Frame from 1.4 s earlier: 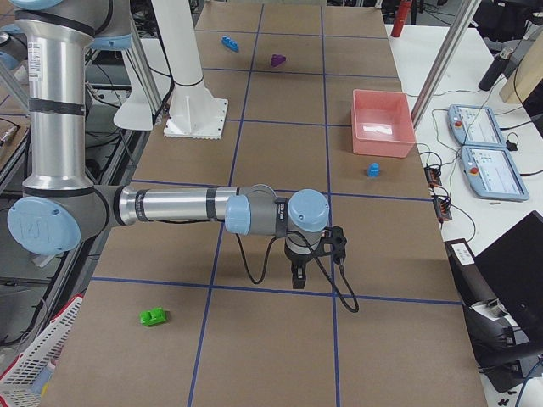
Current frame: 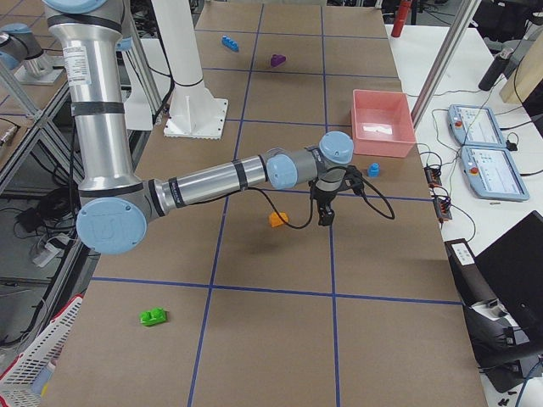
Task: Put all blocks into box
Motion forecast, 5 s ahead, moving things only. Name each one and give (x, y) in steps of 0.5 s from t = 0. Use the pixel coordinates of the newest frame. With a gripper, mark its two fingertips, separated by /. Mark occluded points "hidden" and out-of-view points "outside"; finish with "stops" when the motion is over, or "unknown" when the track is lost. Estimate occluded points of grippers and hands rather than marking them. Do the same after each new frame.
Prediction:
orange block: (278, 219) (278, 219) (278, 219) (278, 219) (278, 219) (284, 217) (293, 213) (304, 206) (323, 180) (346, 148) (358, 120)
robot's left gripper: outside outside/(307, 1) outside/(307, 2) outside/(307, 1) outside/(307, 1) outside/(307, 1) (307, 3)/(303, 9) (297, 16)/(294, 22) (286, 32)/(288, 41) (282, 37)/(288, 46) (279, 43)/(285, 52)
robot's right gripper: (313, 201)/(322, 224) (295, 190)/(307, 208) (279, 203)/(291, 220) (274, 211)/(284, 229) (271, 209)/(280, 227) (273, 215)/(276, 223) (285, 211)/(287, 218) (297, 204)/(300, 212) (313, 183)/(315, 191) (335, 148)/(338, 158) (353, 107)/(356, 117)

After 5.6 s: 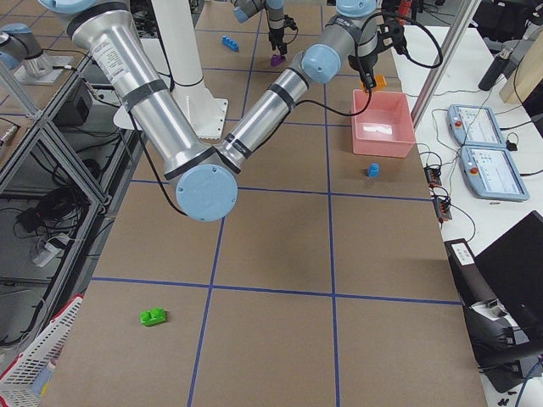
orange block: (375, 83) (380, 75) (384, 70) (387, 70) (388, 88) (388, 111) (389, 134) (391, 138) stops
purple block: (277, 60) (277, 60) (278, 60) (279, 58) (282, 56) (284, 54) (287, 52) (295, 50) (322, 60) (342, 72) (361, 83)
robot's left gripper: (275, 52)/(282, 60) (271, 56)/(279, 65) (274, 63)/(277, 66) (274, 61)/(277, 64) (274, 58)/(276, 60) (275, 55)/(278, 58) (282, 55)/(285, 56) (293, 55)/(296, 55) (315, 64)/(319, 64) (343, 79)/(348, 78) (362, 92)/(368, 91)
robot's right gripper: (365, 83)/(368, 92) (372, 74)/(376, 82) (375, 68)/(379, 75) (378, 65)/(382, 72) (388, 84)/(392, 90) (389, 104)/(393, 109) (387, 105)/(394, 114) (389, 103)/(400, 117) (388, 130)/(402, 146) (380, 144)/(395, 159) (374, 151)/(388, 164)

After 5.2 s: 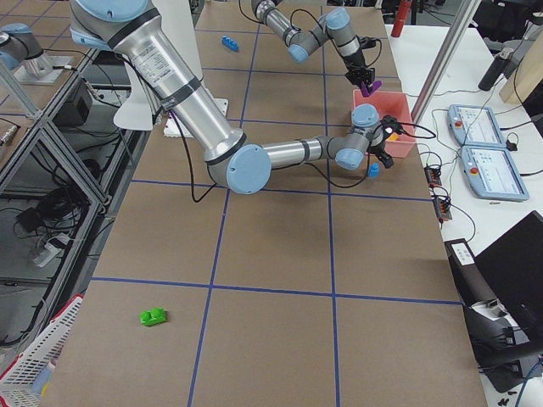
purple block: (370, 87) (373, 92) (377, 96) (375, 112) (374, 125) hidden hidden hidden (373, 126) stops
small blue block: (373, 170) (373, 170) (373, 170) (373, 170) (374, 170) (379, 169) (390, 159) (390, 139) (390, 119) (386, 119) (379, 132)
robot's left gripper: (366, 94)/(372, 94) (369, 98)/(375, 98) (371, 101)/(377, 101) (367, 99)/(381, 99) (366, 97)/(383, 98) (362, 92)/(379, 94) (346, 79)/(361, 85) (324, 63)/(333, 71) (309, 51)/(313, 60) (295, 44)/(295, 54) (277, 39)/(273, 49)
robot's right gripper: (372, 154)/(386, 168) (367, 159)/(381, 172) (364, 164)/(378, 177) (367, 163)/(380, 175) (370, 165)/(379, 174) (379, 167)/(384, 172) (392, 152)/(397, 158) (402, 118)/(406, 125) (396, 106)/(399, 112) (387, 112)/(391, 118) (385, 106)/(393, 120)

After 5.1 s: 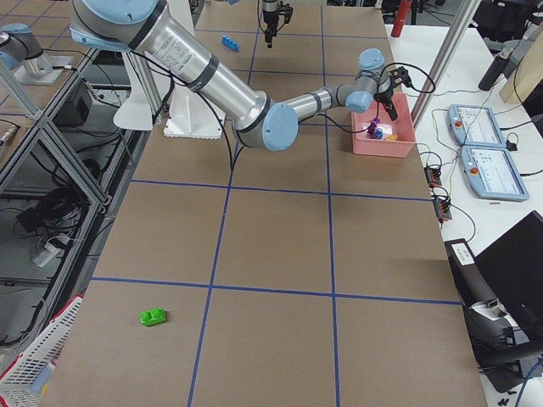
robot's left gripper: (274, 38)/(270, 49) (261, 37)/(253, 47) (255, 34)/(245, 42) (248, 35)/(239, 42) (239, 37)/(230, 44) (233, 40)/(224, 46) (231, 41)/(222, 48) (229, 43)/(223, 48) (227, 45)/(224, 47) stops
robot's right gripper: (386, 104)/(394, 120) (382, 100)/(390, 117) (375, 101)/(383, 119) (362, 102)/(368, 122) (348, 108)/(353, 128) (343, 122)/(347, 144) (333, 140)/(338, 162) (324, 150)/(329, 173) (315, 160)/(321, 183) (304, 179)/(311, 202) (286, 204)/(293, 227)

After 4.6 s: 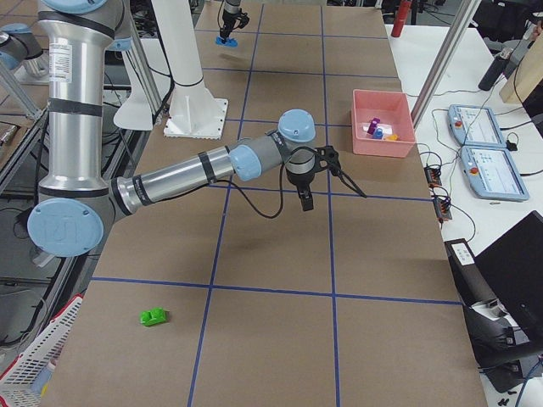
long blue block: (227, 42) (231, 47) (235, 53) (250, 57) (270, 62) (275, 63) (280, 63) (285, 64) (290, 64) (305, 72) (323, 82)
robot's left gripper: (225, 43)/(223, 45) (225, 49)/(223, 51) (234, 56)/(232, 57) (248, 58)/(246, 58) (266, 65)/(264, 64) (276, 68)/(275, 67) (280, 68)/(279, 67) (281, 68)/(281, 67) (290, 69)/(289, 68) (312, 84)/(313, 84) (326, 89)/(327, 89)
robot's right gripper: (298, 187)/(306, 210) (279, 210)/(287, 234) (254, 240)/(260, 265) (226, 266)/(232, 292) (197, 276)/(203, 302) (178, 287)/(182, 314) (167, 296)/(169, 324) (163, 294)/(165, 323) (162, 293)/(164, 322) (160, 295)/(161, 322) (156, 302)/(156, 324)

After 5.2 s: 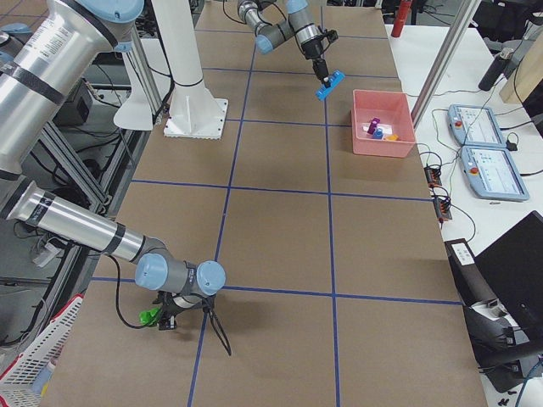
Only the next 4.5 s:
long blue block: (330, 86) (344, 88) (358, 90) (371, 93) (377, 103) (384, 113) (387, 118) stops
green block: (153, 317) (155, 310) (158, 303) (164, 295) (194, 282) (225, 269) (273, 233) (337, 174) (369, 138) (391, 109)
robot's left gripper: (329, 89)/(330, 89) (342, 92)/(345, 92) (356, 97)/(360, 97) (370, 97)/(375, 95) (379, 92)/(385, 90) (366, 96)/(383, 90) (362, 86)/(380, 82) (354, 64)/(371, 65) (340, 45)/(352, 50) (328, 33)/(336, 42)
robot's right gripper: (155, 306)/(155, 320) (155, 306)/(156, 316) (150, 295)/(150, 306) (174, 286)/(174, 296) (203, 272)/(204, 282) (232, 260)/(233, 271) (280, 227)/(283, 237) (341, 166)/(346, 174) (374, 118)/(377, 125) (392, 104)/(394, 110)

